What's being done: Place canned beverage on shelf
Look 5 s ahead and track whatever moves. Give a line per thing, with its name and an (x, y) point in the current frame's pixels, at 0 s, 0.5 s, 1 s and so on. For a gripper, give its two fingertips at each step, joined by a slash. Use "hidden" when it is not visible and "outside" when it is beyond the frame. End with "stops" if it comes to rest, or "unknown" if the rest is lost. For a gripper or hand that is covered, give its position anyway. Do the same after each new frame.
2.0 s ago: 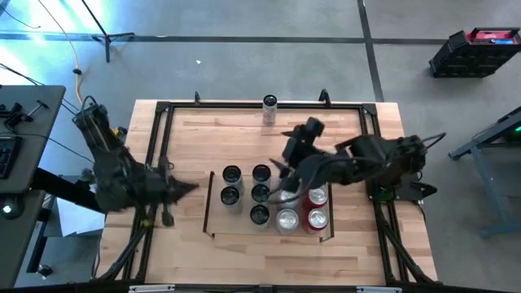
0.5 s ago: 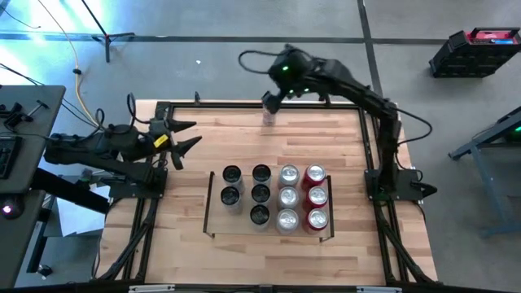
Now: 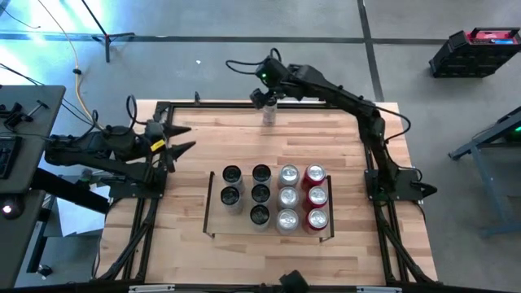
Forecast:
silver can with black top: (269, 110) (269, 110) (269, 110) (269, 110) (269, 110) (266, 109) (248, 111) (233, 115) (227, 118) (220, 114) (213, 110)
robot's left gripper: (192, 129)/(197, 142) (192, 132)/(196, 145) (188, 132)/(191, 141) (187, 130)/(190, 140) (189, 133)/(191, 144) (183, 132)/(185, 143) (182, 122)/(190, 138) (210, 114)/(219, 132) (227, 110)/(236, 129) (229, 111)/(236, 125) (220, 101)/(227, 115)
robot's right gripper: (259, 95)/(275, 85) (243, 101)/(258, 88) (262, 94)/(281, 92) (261, 98)/(279, 97) (260, 101)/(278, 101) (262, 103)/(274, 103) (245, 99)/(258, 96) (226, 115)/(237, 109) (223, 119)/(233, 113) (224, 118)/(234, 111) (238, 97)/(249, 86)

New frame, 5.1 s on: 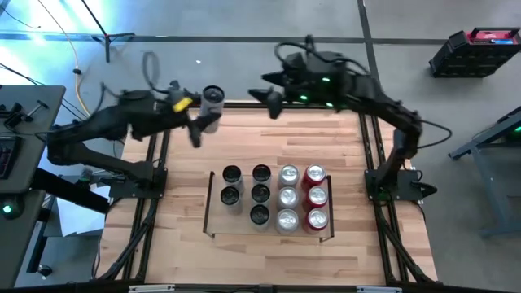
silver can with black top: (212, 109) (208, 151) (204, 192) (202, 226) (212, 227) (222, 225) (230, 220) stops
robot's left gripper: (216, 99)/(222, 113) (213, 157)/(211, 177) (200, 201)/(199, 224) (209, 217)/(209, 237) (219, 217)/(225, 235) (223, 216)/(232, 231) (229, 210)/(238, 224) (230, 212)/(239, 226) (230, 209)/(241, 226) stops
robot's right gripper: (247, 93)/(259, 80) (262, 115)/(273, 96) (276, 127)/(292, 112) (283, 129)/(301, 114) (286, 136)/(304, 118) (285, 142)/(301, 122) (284, 145)/(299, 125) stops

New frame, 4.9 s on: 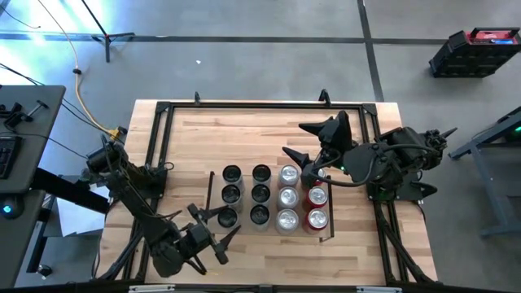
robot's left gripper: (229, 207)/(241, 225) (227, 204)/(240, 223) (210, 229)/(220, 253) (215, 231)/(221, 246) (221, 225)/(227, 236) (212, 227)/(217, 240) (214, 189)/(214, 195) (213, 123)/(213, 123) (209, 129)/(209, 129) (207, 145)/(207, 145) (201, 152)/(201, 152)
robot's right gripper: (283, 148)/(298, 127) (283, 150)/(297, 128) (282, 154)/(295, 132) (281, 158)/(293, 136) (281, 163)/(291, 141) (292, 163)/(300, 139) (327, 165)/(333, 143) (313, 186)/(311, 175) (341, 131)/(341, 130) (352, 127)/(352, 126) (345, 144)/(345, 144)

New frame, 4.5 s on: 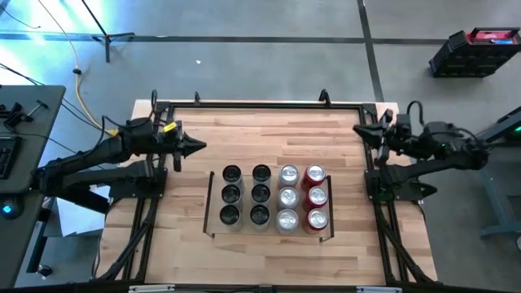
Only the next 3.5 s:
robot's left gripper: (207, 145)/(207, 145) (201, 152)/(201, 152) (205, 163)/(205, 163) stops
robot's right gripper: (352, 127)/(352, 126) (345, 144)/(345, 144) (331, 155)/(331, 154) (327, 159)/(327, 159) stops

